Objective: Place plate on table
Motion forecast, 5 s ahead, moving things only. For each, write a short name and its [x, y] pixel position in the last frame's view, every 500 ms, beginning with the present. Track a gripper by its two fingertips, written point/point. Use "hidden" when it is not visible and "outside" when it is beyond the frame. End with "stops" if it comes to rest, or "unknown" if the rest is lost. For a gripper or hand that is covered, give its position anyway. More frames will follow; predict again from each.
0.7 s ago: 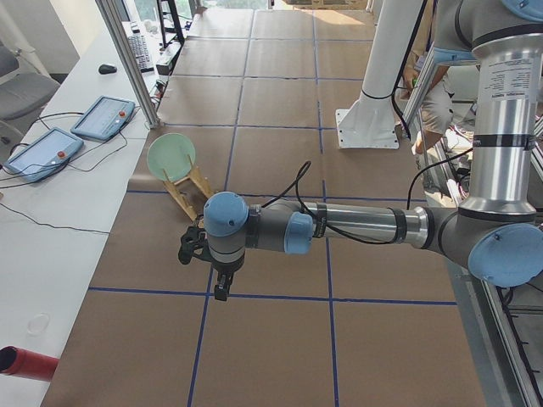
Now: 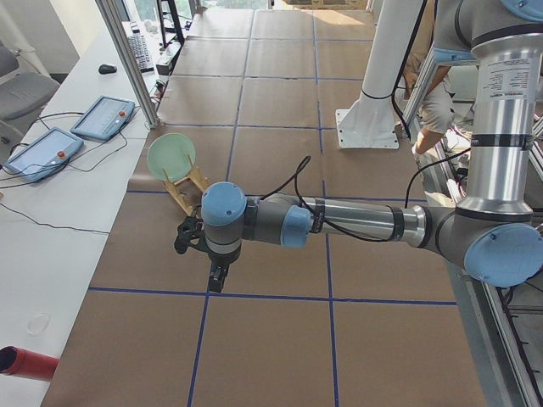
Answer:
light green plate: [171, 157] [171, 157] [171, 157] [171, 157] [171, 157] [171, 156] [173, 153] [196, 143] [219, 134] [240, 134] [258, 150]
black robot gripper: [215, 292]/[216, 287] [197, 249]/[198, 245] [179, 207]/[182, 204] [168, 176]/[171, 173] [159, 153]/[163, 150] [159, 153]/[161, 150] [162, 148]/[165, 145] [184, 134]/[186, 132] [205, 121]/[208, 119] [227, 119]/[229, 117] [247, 135]/[249, 133]

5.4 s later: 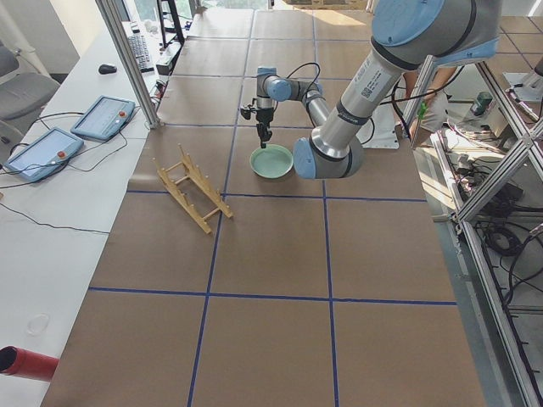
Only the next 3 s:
black robot gripper: [263, 148]/[264, 144] [236, 151]/[237, 148] [213, 163]/[214, 160] [220, 240]/[222, 236] [227, 299]/[229, 295] [233, 305]/[234, 301] [237, 309]/[238, 305]

